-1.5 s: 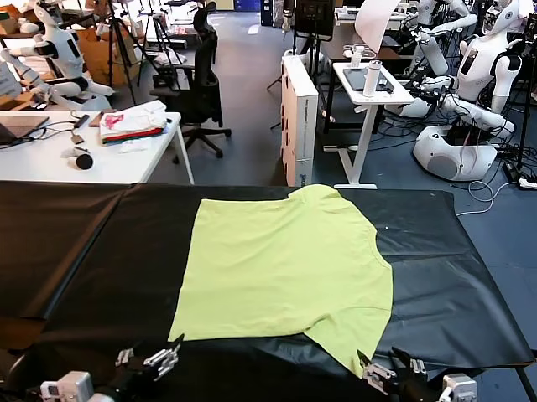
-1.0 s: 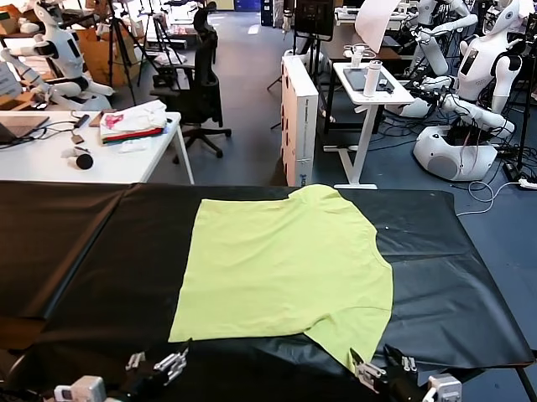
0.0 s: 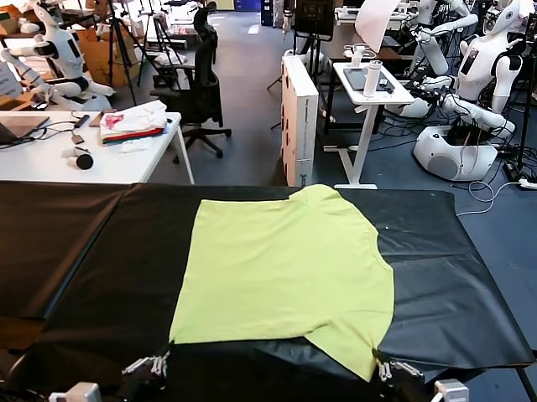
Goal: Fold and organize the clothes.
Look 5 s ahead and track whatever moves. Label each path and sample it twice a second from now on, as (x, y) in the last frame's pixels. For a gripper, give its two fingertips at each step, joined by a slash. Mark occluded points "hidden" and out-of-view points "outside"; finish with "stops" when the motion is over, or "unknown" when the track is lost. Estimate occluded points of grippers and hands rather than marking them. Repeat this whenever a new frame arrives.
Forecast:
lime green T-shirt: (287, 274) (284, 271) (282, 268) (281, 257) (279, 251) (279, 250) (279, 250) (279, 250) (279, 250) (278, 259) (270, 275)
robot's left gripper: (171, 341)/(174, 341) (153, 332)/(157, 331) (160, 298)/(163, 298) (172, 270)/(175, 270) (172, 262)/(174, 262) (170, 261)/(177, 260) (154, 273)/(183, 269) (161, 289)/(191, 285) (170, 290)/(185, 288) (167, 297)/(170, 297) (151, 317)/(154, 317)
robot's right gripper: (376, 353)/(373, 353) (374, 338)/(370, 338) (369, 284)/(366, 284) (360, 253)/(357, 253) (355, 250)/(352, 250) (361, 250)/(345, 251) (392, 268)/(359, 274) (392, 291)/(360, 298) (379, 295)/(371, 297) (382, 308)/(379, 309) (374, 331)/(371, 331)

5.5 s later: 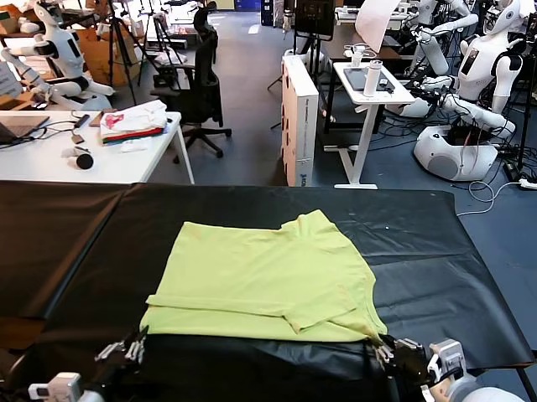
lime green T-shirt: (264, 284) (264, 284) (264, 284) (264, 284) (264, 284) (264, 284) (264, 287) (264, 290) (264, 294) (264, 298) (265, 302)
robot's left gripper: (133, 328)/(152, 327) (112, 300)/(148, 295) (141, 236)/(170, 231) (160, 217)/(186, 214) (173, 221)/(198, 218) (182, 224)/(198, 222) (187, 222)/(190, 222) (179, 221)/(181, 221) (169, 242)/(172, 242) (162, 267)/(165, 267) (160, 288)/(164, 288)
robot's right gripper: (384, 330)/(356, 339) (388, 262)/(356, 267) (364, 223)/(337, 226) (356, 214)/(330, 218) (349, 217)/(323, 221) (337, 220)/(330, 221) (334, 214)/(332, 215) (343, 218)/(341, 219) (357, 252)/(354, 253) (360, 276)/(357, 277) (358, 297)/(355, 298)

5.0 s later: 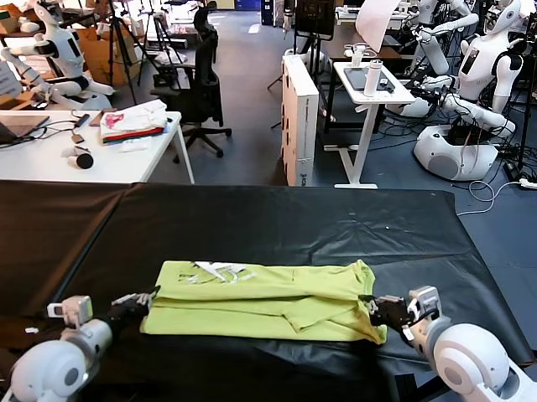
robot's left gripper: (160, 287)/(164, 287) (139, 295)/(163, 294) (138, 267)/(168, 263) (152, 264)/(180, 259) (164, 266)/(179, 263) (165, 262)/(167, 261) (151, 267)/(174, 263) (147, 283)/(171, 276) (153, 295)/(176, 288) (162, 299)/(184, 292) (171, 299)/(177, 297)
robot's right gripper: (358, 296)/(355, 297) (372, 280)/(349, 287) (381, 257)/(350, 260) (371, 261)/(342, 261) (358, 263)/(350, 263) (359, 260)/(356, 260) (372, 234)/(347, 236) (396, 245)/(363, 253) (398, 253)/(365, 261) (395, 253)/(362, 262) (393, 253)/(359, 261)

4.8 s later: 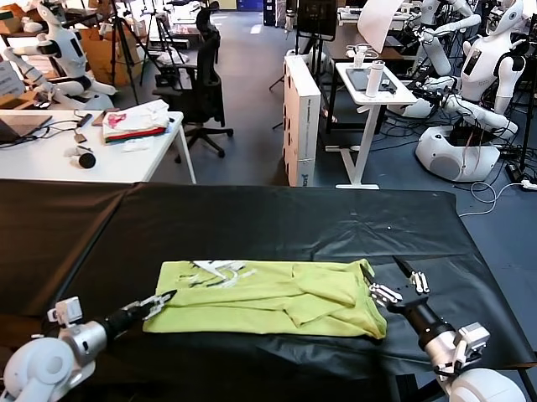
lime green T-shirt: (264, 299) (257, 299) (237, 299) (224, 298) (241, 298) (253, 298) (257, 297) stops
robot's left gripper: (165, 299)/(182, 294) (160, 297)/(164, 296) (105, 290)/(110, 289) (179, 281)/(183, 280) (243, 284)/(246, 283) (276, 279)/(280, 279) (292, 279)/(295, 278) (298, 285)/(312, 282) (298, 293)/(326, 289) (208, 264)/(237, 264) (184, 269)/(212, 266)
robot's right gripper: (393, 253)/(360, 261) (394, 253)/(361, 260) (402, 252)/(368, 257) (425, 263)/(388, 266) (427, 270)/(390, 272) (425, 273)/(389, 275) (424, 275)/(387, 277) (417, 276)/(381, 278) (391, 271)/(357, 278) (375, 271)/(342, 280) (378, 269)/(345, 277)

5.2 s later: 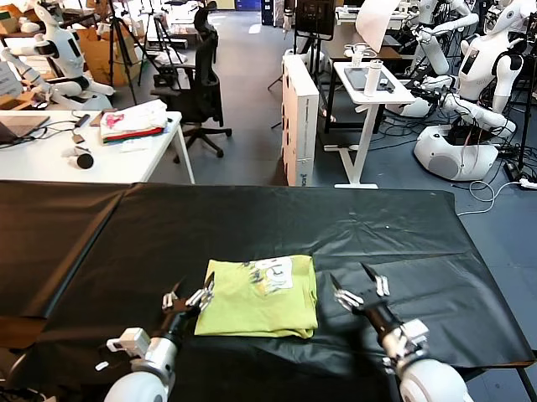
lime green T-shirt: (258, 298) (258, 298) (258, 298) (258, 298) (258, 298) (257, 298) (217, 294) (158, 280) (186, 274) (244, 286) (255, 289)
robot's left gripper: (187, 275)/(216, 271) (188, 274)/(218, 269) (197, 275)/(225, 269) (198, 284)/(226, 277) (201, 292)/(226, 283) (214, 286)/(218, 284) (181, 276)/(185, 275) (115, 246)/(119, 246) (208, 253)/(211, 252) (289, 267)/(295, 265) (256, 256)/(285, 250)
robot's right gripper: (356, 256)/(325, 268) (326, 251)/(299, 266) (347, 232)/(317, 240) (388, 245)/(355, 250) (394, 246)/(359, 252) (397, 245)/(362, 250) (403, 245)/(368, 250) (400, 248)/(366, 252) (401, 256)/(366, 260) (377, 258)/(344, 265) (342, 275)/(313, 280)

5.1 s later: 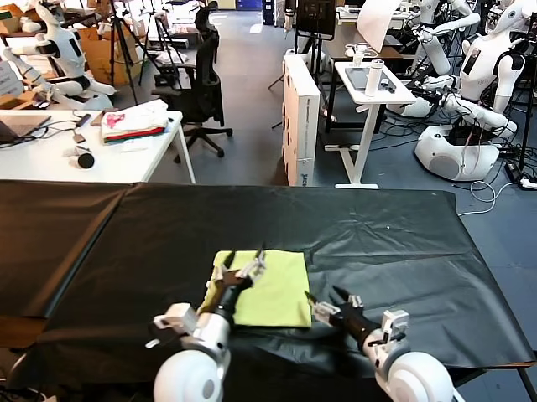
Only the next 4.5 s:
lime green T-shirt: (255, 289) (255, 289) (276, 287) (307, 284) stops
robot's left gripper: (242, 250)/(272, 243) (206, 247)/(237, 241) (194, 252)/(225, 245) (190, 253)/(221, 246) (189, 259)/(222, 256) (189, 265)/(222, 261) (186, 268)/(219, 264) (182, 279)/(218, 277) (163, 313)/(201, 314) (152, 322)/(192, 323)
robot's right gripper: (334, 282)/(306, 287) (315, 286)/(299, 288) (319, 285)/(316, 285) (364, 272)/(360, 273) (393, 259)/(359, 270) (332, 253)/(303, 272) (305, 267)/(279, 289) (388, 240)/(352, 248) (432, 299)/(391, 302) (430, 322)/(388, 325)

